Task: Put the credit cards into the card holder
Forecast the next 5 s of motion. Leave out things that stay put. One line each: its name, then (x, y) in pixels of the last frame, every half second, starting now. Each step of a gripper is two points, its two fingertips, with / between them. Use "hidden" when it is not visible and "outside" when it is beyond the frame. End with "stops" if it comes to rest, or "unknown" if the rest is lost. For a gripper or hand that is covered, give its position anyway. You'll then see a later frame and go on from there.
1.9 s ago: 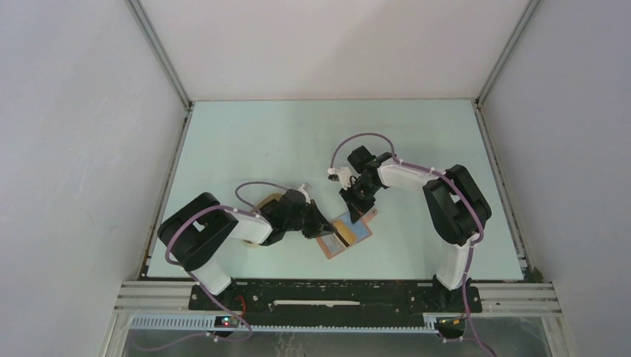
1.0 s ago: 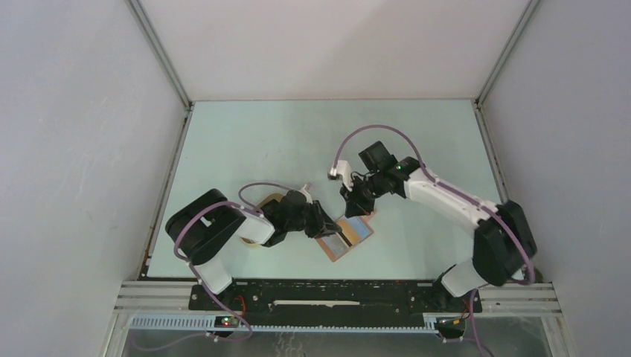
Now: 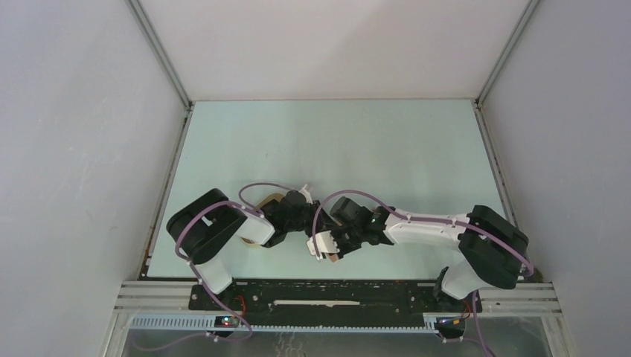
robot's left gripper: (339, 231)/(341, 229) (339, 231)/(341, 229) (339, 231)/(342, 229) (339, 231)/(343, 229) (336, 232)/(341, 229) (326, 234)/(332, 232) (317, 216)/(322, 217) (295, 197)/(314, 202) (299, 202)/(319, 209) (301, 208)/(320, 215) (304, 214)/(320, 218)
robot's right gripper: (336, 247)/(336, 247) (338, 243)/(338, 243) (344, 238)/(344, 238) (349, 234)/(349, 234) (351, 230)/(351, 230) (353, 230)/(353, 230) (361, 210)/(361, 206) (362, 207)/(365, 178) (356, 212)/(359, 193) (356, 212)/(360, 198) (355, 214)/(362, 206)

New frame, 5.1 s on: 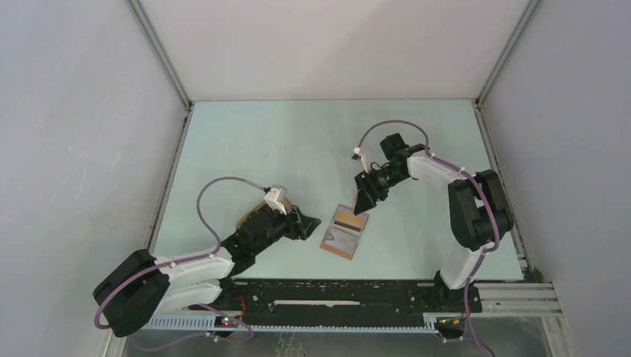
robot's left gripper: (306, 216)/(319, 220) (314, 220)/(325, 223) (329, 229)/(335, 231) (333, 229)/(339, 231) (337, 230)/(341, 231) stops
robot's right gripper: (355, 212)/(361, 207) (357, 217)/(362, 213) (357, 220)/(362, 217) (356, 220)/(361, 218) (356, 220)/(360, 218) (358, 220)/(363, 218) (358, 219)/(364, 217) (356, 221)/(360, 219) (358, 221)/(363, 218) (357, 223)/(359, 221) (353, 223)/(354, 223)

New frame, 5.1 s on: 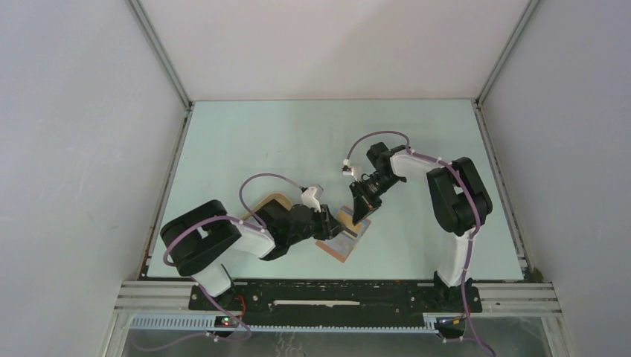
brown card holder: (344, 234) (352, 225) (341, 229) (342, 229) (346, 226) (353, 219) (360, 212) stops
gold card with black stripe: (350, 225) (352, 217) (347, 225) hidden hidden hidden (351, 211) stops
robot's left gripper: (339, 225)/(344, 226) (337, 221)/(347, 220) (334, 216)/(344, 211) (329, 218)/(339, 212) (328, 219)/(336, 214) (320, 222)/(330, 217) (296, 209)/(316, 208) (263, 210)/(284, 203) (262, 212)/(274, 203) stops
robot's right gripper: (353, 223)/(353, 223) (357, 215)/(357, 215) (349, 222)/(349, 221) (342, 229)/(344, 227) (346, 228)/(349, 226) (355, 217)/(355, 217) (371, 200)/(380, 194) (362, 191)/(366, 182) (364, 195)/(367, 189) stops

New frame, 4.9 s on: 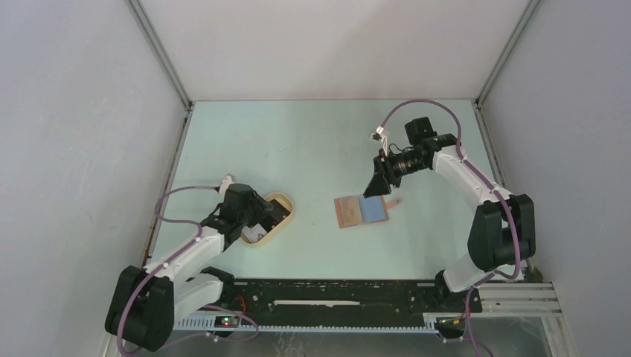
robot's left gripper: (262, 213)/(270, 205) (267, 208)/(272, 203) (270, 204)/(276, 198) (279, 197)/(284, 192) (273, 201)/(280, 195) (268, 210)/(277, 204) (268, 211)/(277, 205) (271, 210)/(280, 204) (274, 208)/(283, 202) (279, 202)/(285, 198) (285, 198)/(290, 194)

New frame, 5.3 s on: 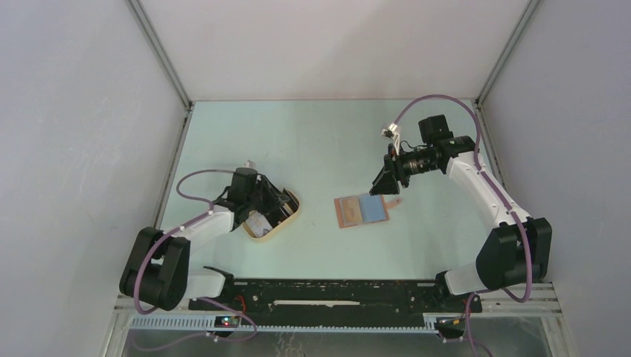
robot's left gripper: (284, 202)/(288, 199) (280, 203)/(290, 194) (281, 205)/(292, 195) (283, 204)/(293, 195) (283, 202)/(290, 196) (280, 203)/(285, 198) (280, 202)/(283, 199) (277, 211)/(279, 209) (278, 207)/(278, 207) (277, 201)/(277, 201) (275, 197)/(275, 197)
robot's right gripper: (371, 192)/(374, 184) (371, 192)/(374, 184) (371, 192)/(374, 184) (371, 192)/(374, 185) (371, 193)/(374, 185) (371, 193)/(374, 185) (371, 193)/(374, 185) (372, 193)/(374, 185) (372, 193)/(374, 185) (372, 193)/(374, 185) (357, 201)/(357, 192)

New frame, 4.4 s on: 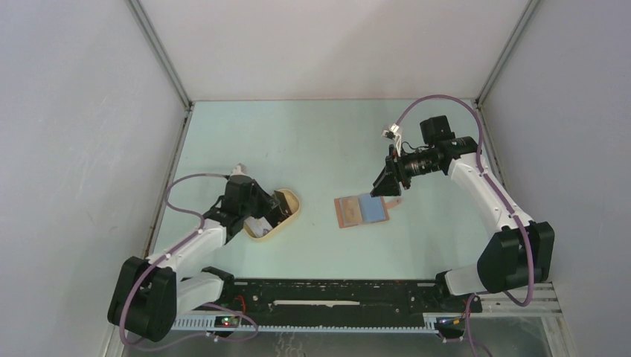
black credit card: (281, 203) (281, 196) (282, 188) (297, 182) (311, 184) (318, 187) (341, 193) (367, 197) (368, 200) stops
robot's left gripper: (278, 201)/(278, 201) (276, 198)/(276, 198) (275, 190)/(275, 190) (290, 182)/(290, 182) (303, 184)/(303, 184) (308, 185)/(308, 185) (301, 186)/(310, 188) (332, 204)/(340, 206) (348, 207)/(348, 207) stops
robot's right gripper: (372, 193)/(374, 185) (364, 198)/(366, 190) (332, 195)/(332, 187) (328, 184)/(329, 179) (321, 179)/(323, 177) (318, 179)/(318, 179) (342, 186)/(342, 186) (371, 197)/(371, 197) (371, 193)/(371, 193) (371, 196)/(371, 196) (371, 199)/(371, 199)

